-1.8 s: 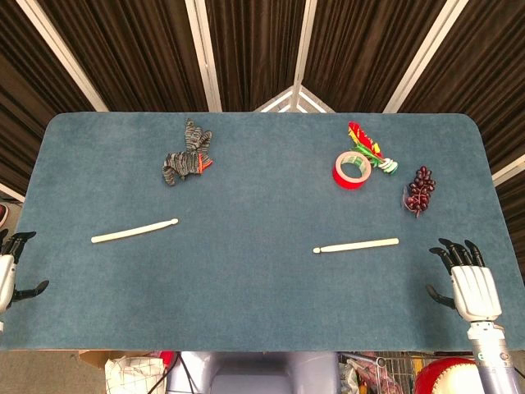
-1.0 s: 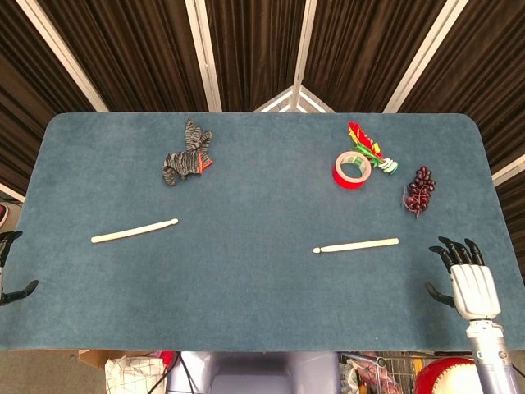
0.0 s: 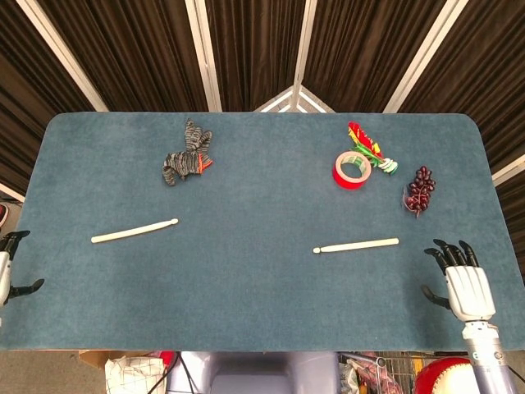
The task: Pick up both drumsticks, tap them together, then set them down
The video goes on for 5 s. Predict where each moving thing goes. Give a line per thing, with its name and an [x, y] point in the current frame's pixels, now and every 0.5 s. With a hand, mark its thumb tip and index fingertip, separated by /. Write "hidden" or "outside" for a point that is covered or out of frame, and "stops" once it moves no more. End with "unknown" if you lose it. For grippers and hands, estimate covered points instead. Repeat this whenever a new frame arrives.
pale wooden drumstick: [135, 231] [135, 231] [135, 231] [135, 231] [135, 231] [135, 233] [137, 237] [137, 242] [129, 247] stops
left robot hand: [43, 280]/[30, 232] [67, 254]/[62, 213] [90, 241]/[88, 215] [113, 241]/[113, 218] [124, 241]/[125, 224] [129, 241]/[131, 228] [134, 243]/[136, 233] [134, 248]/[136, 238] [121, 257]/[123, 245] [118, 259]/[120, 248] [105, 266]/[107, 254]

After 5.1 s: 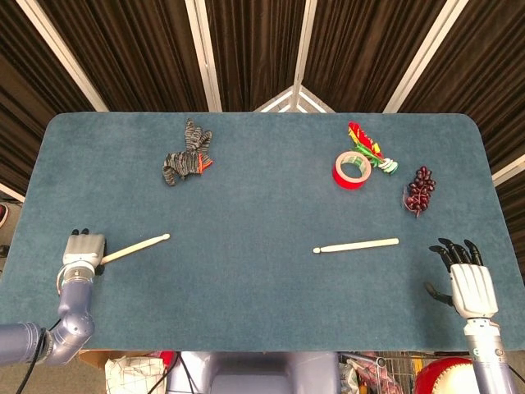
pale wooden drumstick: [128, 250] [127, 249] [128, 249] [128, 249] [128, 248] [128, 246] [125, 243] [123, 230] [120, 215] [118, 216] [126, 210]
left robot hand: [102, 268]/[104, 255] [106, 263]/[107, 252] [108, 263]/[109, 251] [111, 263]/[112, 250] [112, 262]/[114, 250] [112, 260]/[114, 248] [109, 257]/[110, 244] [105, 243]/[105, 231] [99, 227]/[100, 216] [101, 223]/[103, 211] [109, 219]/[111, 207]
right robot hand: [426, 284]/[430, 248] [425, 284]/[429, 249] [424, 284]/[428, 249] [423, 284]/[427, 250] [423, 284]/[427, 249] [424, 284]/[428, 249] [424, 284]/[428, 249] [424, 284]/[428, 248] [422, 283]/[427, 249] [412, 281]/[414, 248] [374, 264]/[372, 234]

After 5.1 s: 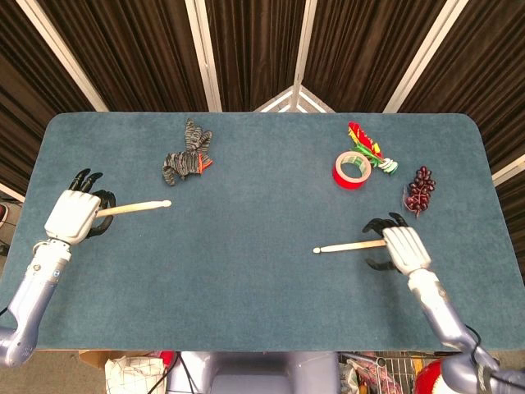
pale wooden drumstick: [128, 209] [124, 201] [117, 198] [111, 198] [108, 198] [107, 198] [106, 197] [104, 197] [100, 196] stops
left robot hand: [111, 218]/[112, 206] [106, 212]/[107, 200] [98, 209]/[100, 196] [91, 209]/[93, 196] [88, 209]/[89, 196] [87, 208]/[89, 196] [85, 208]/[87, 196] [83, 207]/[85, 195] [79, 207]/[81, 195] stops
right robot hand: [367, 261]/[363, 231] [364, 250]/[358, 226] [366, 254]/[364, 234] [363, 253]/[361, 234] [361, 252]/[359, 235] [359, 250]/[358, 238] stops

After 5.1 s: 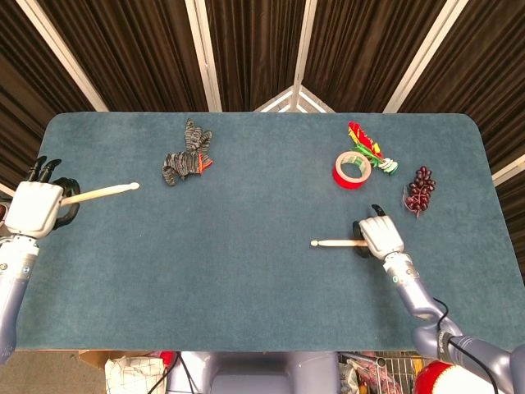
pale wooden drumstick: [97, 194] [104, 197] [117, 199] [140, 196] [173, 191] [194, 190] [211, 192] [229, 200] [249, 201] [260, 200] [267, 201]
pale wooden drumstick: [354, 243] [359, 230] [380, 205] [405, 183] [407, 185] [380, 185] [348, 192] [328, 185] [310, 185] [298, 190] [284, 194]
left robot hand: [76, 204]/[77, 193] [86, 208]/[87, 197] [101, 210]/[102, 199] [126, 207]/[126, 196] [160, 203]/[160, 191] [180, 203]/[180, 192] [196, 206]/[196, 194] [214, 211]/[214, 200] [233, 211]/[233, 200] [245, 210]/[245, 199] [252, 211]/[251, 199]
right robot hand: [356, 247]/[355, 237] [363, 236]/[364, 225] [385, 215]/[388, 203] [413, 199]/[415, 184] [415, 199]/[416, 183] [387, 197]/[391, 184] [356, 203]/[361, 190] [337, 197]/[342, 185] [322, 197]/[327, 185] [310, 202]/[314, 189] [297, 206]/[301, 193]

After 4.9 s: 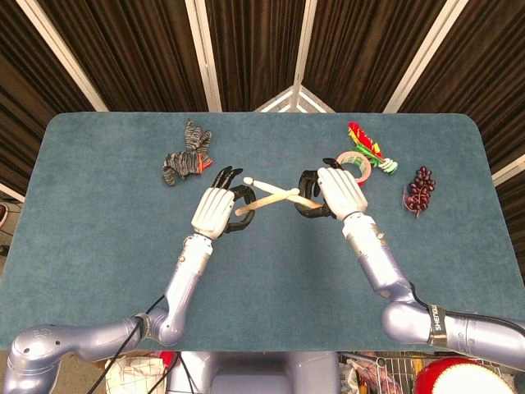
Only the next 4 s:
pale wooden drumstick: [267, 201] [267, 201] [263, 199] [247, 194] [184, 189] [135, 210] [130, 224] [149, 225] [155, 222]
pale wooden drumstick: [285, 194] [282, 196] [289, 192] [308, 191] [333, 203] [344, 225] [356, 238] [364, 246] [366, 249]
left robot hand: [252, 211]/[251, 199] [252, 211]/[251, 199] [248, 210]/[248, 198] [232, 203]/[231, 192] [167, 197]/[168, 185] [118, 219]/[120, 207] [114, 232]/[116, 221] [122, 231]/[128, 215] [101, 233]/[109, 211]
right robot hand: [297, 205]/[302, 192] [295, 208]/[299, 195] [302, 204]/[307, 191] [319, 202]/[324, 190] [342, 213]/[346, 201] [352, 232]/[354, 221] [363, 244]/[365, 233] [370, 252]/[368, 227] [376, 256]/[373, 218]

